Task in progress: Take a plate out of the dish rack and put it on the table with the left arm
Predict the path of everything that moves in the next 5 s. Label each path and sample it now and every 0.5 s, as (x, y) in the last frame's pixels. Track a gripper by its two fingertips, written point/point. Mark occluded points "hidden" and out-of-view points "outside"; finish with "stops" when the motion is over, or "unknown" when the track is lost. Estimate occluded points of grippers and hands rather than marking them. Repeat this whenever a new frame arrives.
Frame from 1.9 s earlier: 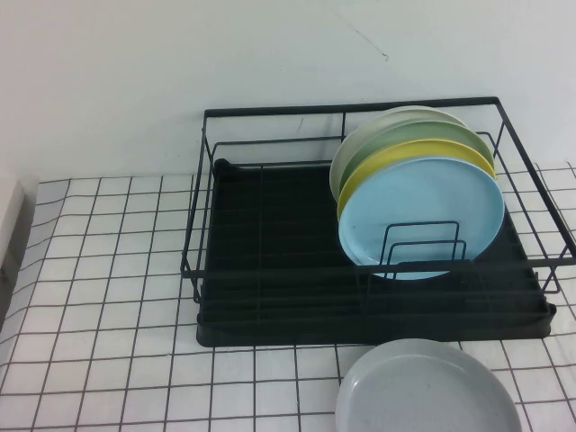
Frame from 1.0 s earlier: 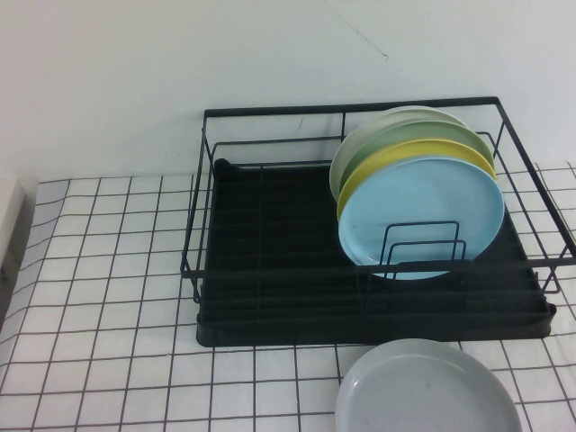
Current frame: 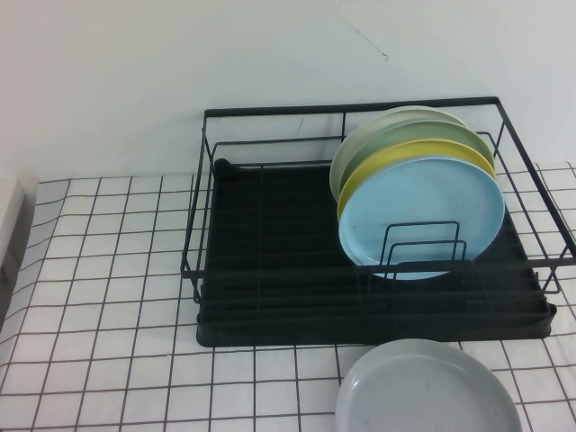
light blue plate: (421, 218) (421, 218) (421, 218) (421, 218) (421, 218) (422, 218) (424, 217) (425, 217) (444, 207) (459, 217) (454, 302)
robot's left gripper: outside (16, 412)/(16, 412) (65, 373)/(65, 373) (187, 224)/(187, 224) (348, 180)/(348, 180) (378, 173)/(391, 201) (379, 169)/(393, 195) (384, 179)/(387, 186) (406, 78)/(410, 83) (383, 201)/(389, 205) (403, 329)/(409, 333)

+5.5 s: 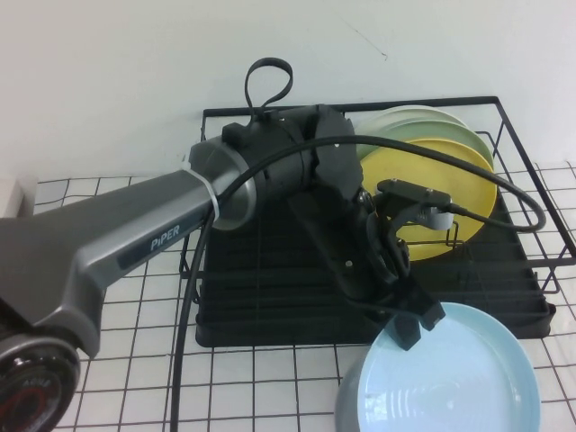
light blue plate: (449, 388) (435, 376) (434, 358) (444, 373) (441, 382) (438, 392) (435, 403) (432, 411) stops
robot's left gripper: (401, 339)/(407, 343) (394, 333)/(399, 336) (398, 286)/(404, 291) (389, 323)/(395, 328) (394, 347)/(400, 351) (385, 358)/(391, 362) (364, 350)/(402, 373) (391, 299)/(396, 303) (318, 303)/(319, 303) (212, 378)/(212, 378) (146, 353)/(146, 353)

